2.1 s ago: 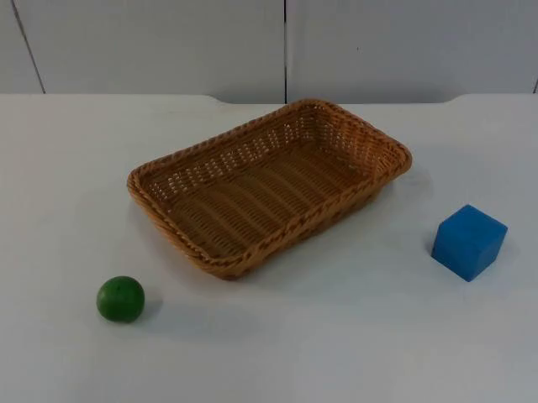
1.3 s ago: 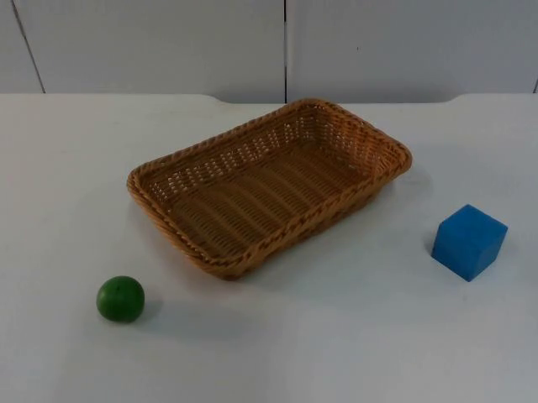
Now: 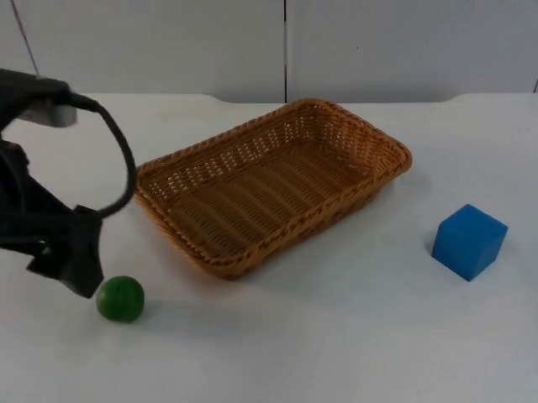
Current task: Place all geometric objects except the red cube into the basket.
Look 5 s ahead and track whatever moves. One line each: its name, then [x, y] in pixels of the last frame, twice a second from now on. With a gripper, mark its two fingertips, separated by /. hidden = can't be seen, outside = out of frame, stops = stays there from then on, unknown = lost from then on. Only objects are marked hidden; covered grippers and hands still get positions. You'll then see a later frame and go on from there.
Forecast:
green ball: [120, 299] [120, 299] [120, 299] [110, 248] [100, 197] [130, 188] [188, 206] [231, 221] [247, 229] [252, 233] [252, 233]
robot's left gripper: outside/[71, 285] [59, 267]/[120, 302] [89, 286]/[146, 319] [104, 300]/[132, 316] [91, 248]/[124, 262] [110, 140]/[145, 149] [209, 185]/[239, 196] [215, 220]/[244, 231] [202, 170]/[251, 186] [134, 39]/[195, 58] [14, 173]/[83, 185]

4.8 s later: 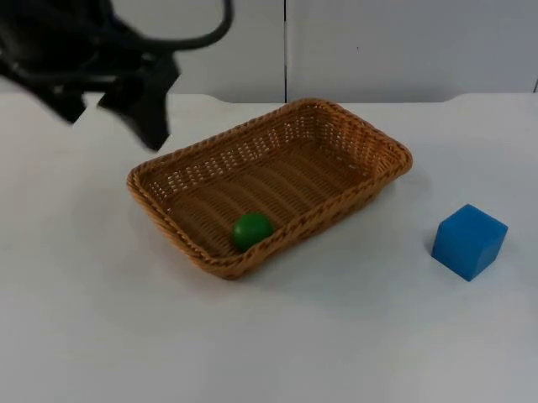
blue cube: [469, 242] [469, 242] [469, 242] [469, 242] [469, 242] [469, 242] [469, 242] [469, 244] [517, 132] [504, 96] [421, 130]
robot's left gripper: [83, 116]/[147, 136] outside outside outside outside outside outside outside stops
robot's right gripper: outside outside outside outside outside [518, 243]/outside [458, 254]/[504, 217] [465, 266]/[490, 248] [515, 157]/outside [500, 122]/[535, 108] [344, 101]/[372, 85]

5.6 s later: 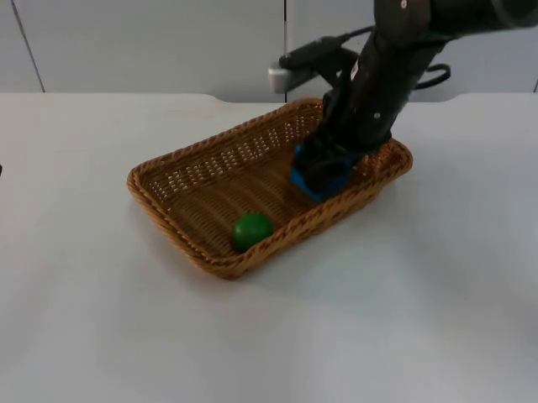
robot's right gripper: [314, 183]/[337, 167] [304, 133]/[342, 111] [330, 21]/[375, 1] outside outside outside outside outside outside outside outside

